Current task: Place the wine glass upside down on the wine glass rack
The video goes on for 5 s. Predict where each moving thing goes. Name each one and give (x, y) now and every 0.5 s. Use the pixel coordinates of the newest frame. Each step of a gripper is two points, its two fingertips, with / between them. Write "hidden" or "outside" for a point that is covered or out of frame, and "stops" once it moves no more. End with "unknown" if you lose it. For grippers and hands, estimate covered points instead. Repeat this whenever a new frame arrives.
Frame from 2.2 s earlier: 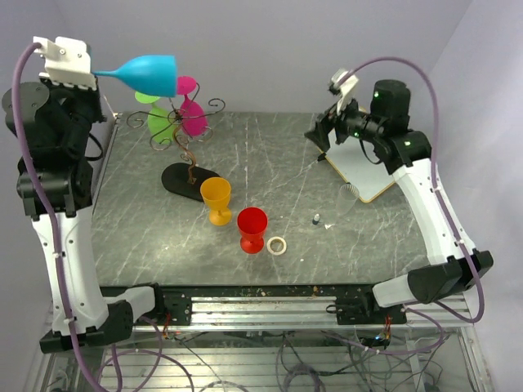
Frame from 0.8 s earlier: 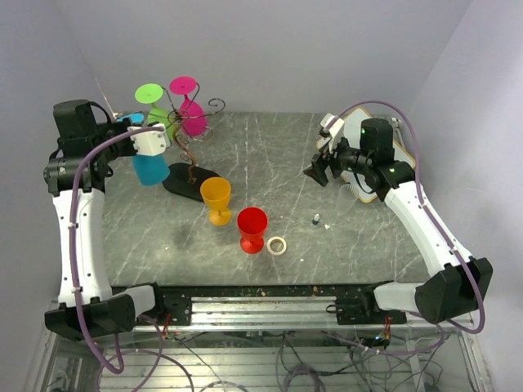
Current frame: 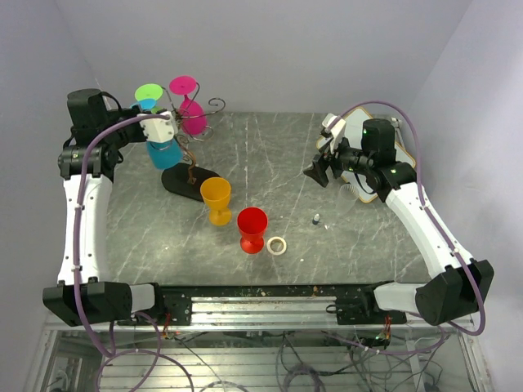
blue wine glass: (160, 141) (154, 137) (152, 138) (149, 141) (148, 147) (149, 153) (151, 157) (151, 152) stops
robot's left gripper: (140, 112)/(140, 112) (132, 108)/(132, 108) (134, 113)/(134, 113) (129, 116)/(129, 116) (128, 122)/(128, 122) (130, 128)/(130, 128) (137, 130)/(138, 130) (138, 132)/(140, 139) (137, 137)/(140, 151) (141, 136)/(155, 164) (129, 128)/(163, 144)
robot's right gripper: (305, 171)/(319, 151) (305, 171)/(319, 150) (305, 172)/(319, 152) (305, 171)/(320, 151) (306, 171)/(320, 151) (306, 171)/(320, 151) (306, 171)/(321, 151) (307, 171)/(321, 151) (307, 170)/(322, 150) (303, 174)/(316, 155) (261, 204)/(268, 181)

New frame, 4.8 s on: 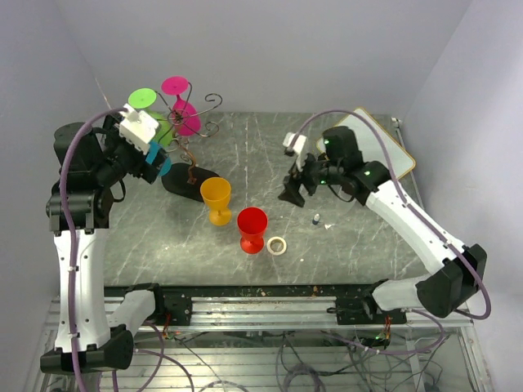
orange wine glass: (217, 199) (217, 199) (217, 199) (217, 199) (218, 199) (228, 192) (256, 160) (289, 104) (279, 90) (272, 97) (270, 105)
robot's left gripper: (136, 130)/(166, 154) (119, 128)/(156, 141) (113, 128)/(151, 140) (111, 127)/(149, 138) (109, 128)/(148, 139) (106, 128)/(145, 139) (107, 122)/(145, 133) (154, 109)/(180, 115) (208, 104)/(224, 106) (229, 108)/(237, 108) (236, 110)/(236, 110)
robot's right gripper: (279, 196)/(288, 173) (254, 213)/(261, 192) (234, 192)/(242, 173) (224, 174)/(236, 163) (225, 186)/(234, 178) (233, 186)/(235, 185) (265, 150)/(266, 149) (312, 81)/(313, 80) (299, 76)/(300, 75) (290, 82)/(291, 82) (287, 85)/(289, 84)

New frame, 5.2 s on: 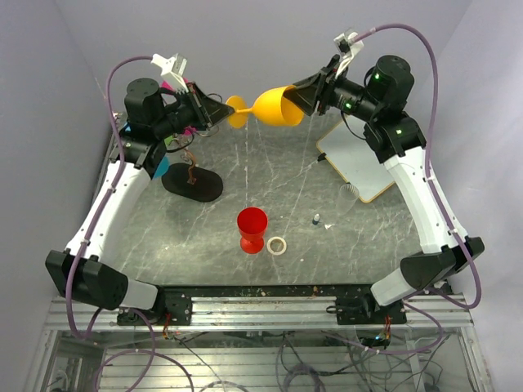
orange wine glass: (270, 108) (242, 109) (215, 136) (198, 149) (194, 157) (189, 159) (182, 160) (176, 165) (175, 171) (180, 171) (184, 169)
robot's left gripper: (234, 110)/(234, 110) (199, 96)/(199, 96) (175, 105)/(175, 105) (174, 116)/(174, 116) (180, 126)/(180, 126) (177, 129)/(177, 129) (169, 129)/(169, 129) (166, 134)/(166, 134) (168, 141)/(168, 141) (175, 140)/(175, 140) (179, 141)/(180, 145)
robot's right gripper: (284, 92)/(292, 85) (304, 104)/(324, 83) (304, 154)/(321, 130) (312, 171)/(332, 148) stops

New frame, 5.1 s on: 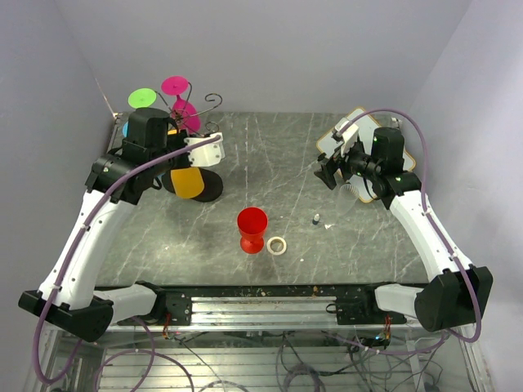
red wine glass: (252, 229) (252, 229) (252, 229) (252, 229) (252, 229) (252, 229) (253, 222) (263, 183) (289, 111) (280, 106) (276, 108)
robot's left gripper: (179, 142)/(180, 146) (181, 140)/(184, 151) (181, 139)/(187, 159) (172, 126)/(193, 158) (141, 100)/(177, 121) (131, 97)/(170, 117) (130, 97)/(169, 116) (133, 99)/(171, 117) (187, 107)/(214, 120) (226, 108)/(239, 111) (241, 116)/(242, 116)
robot's right gripper: (315, 172)/(334, 151) (314, 172)/(333, 151) (314, 173)/(333, 152) (312, 173)/(328, 150) (261, 204)/(267, 176) (253, 215)/(258, 194) (257, 212)/(258, 207) (268, 165)/(269, 164) (311, 95)/(312, 95) (302, 93)/(302, 92) (300, 93)/(300, 92)

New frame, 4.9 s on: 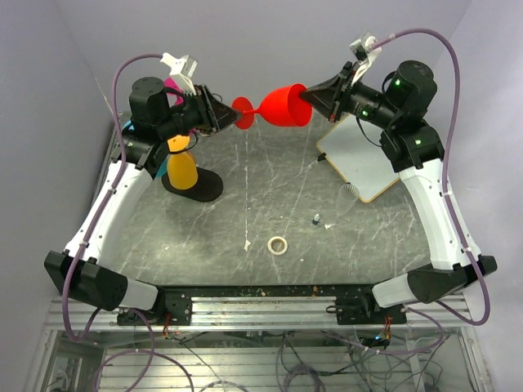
red wine glass: (277, 107) (275, 112) (264, 109) (255, 112) (251, 125) (241, 139) (232, 143) (226, 144) (220, 144) stops
robot's left gripper: (238, 115)/(242, 115) (240, 115)/(240, 115) (223, 103)/(223, 103) (210, 81)/(210, 81) (223, 100)/(223, 100) (225, 112)/(225, 112) (219, 116)/(219, 116) (211, 117)/(211, 117) (203, 117)/(203, 117) stops
robot's right gripper: (300, 92)/(301, 92) (296, 98)/(302, 91) (303, 111)/(324, 86) (312, 157)/(331, 131) (320, 175)/(338, 154) stops

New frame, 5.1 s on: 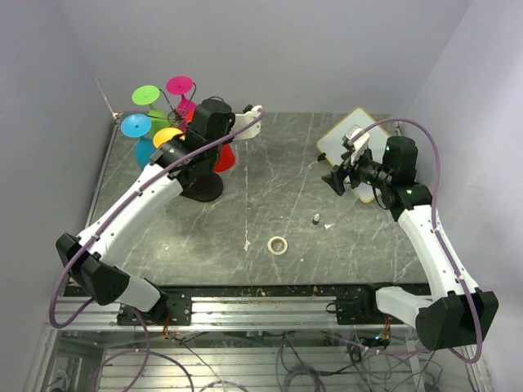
red wine glass: (217, 145) (214, 147) (211, 150) (214, 155) (218, 157) (218, 157) (212, 157) (210, 155) (207, 151) stops
robot's left gripper: (201, 119)/(201, 119) (199, 120)/(199, 120) (195, 123)/(195, 123) (198, 127)/(198, 127) (208, 130)/(208, 130) (209, 129)/(209, 130) (206, 128)/(208, 133) (206, 126)/(210, 136) (210, 130)/(215, 143) (224, 157)/(229, 185) (225, 170)/(229, 204)
robot's right gripper: (323, 176)/(341, 156) (323, 177)/(340, 156) (323, 176)/(341, 156) (324, 176)/(342, 156) (325, 176)/(343, 156) (326, 176)/(344, 156) (326, 176)/(344, 156) (326, 176)/(344, 156) (326, 175)/(345, 156) (340, 177)/(362, 157) (351, 188)/(368, 174)

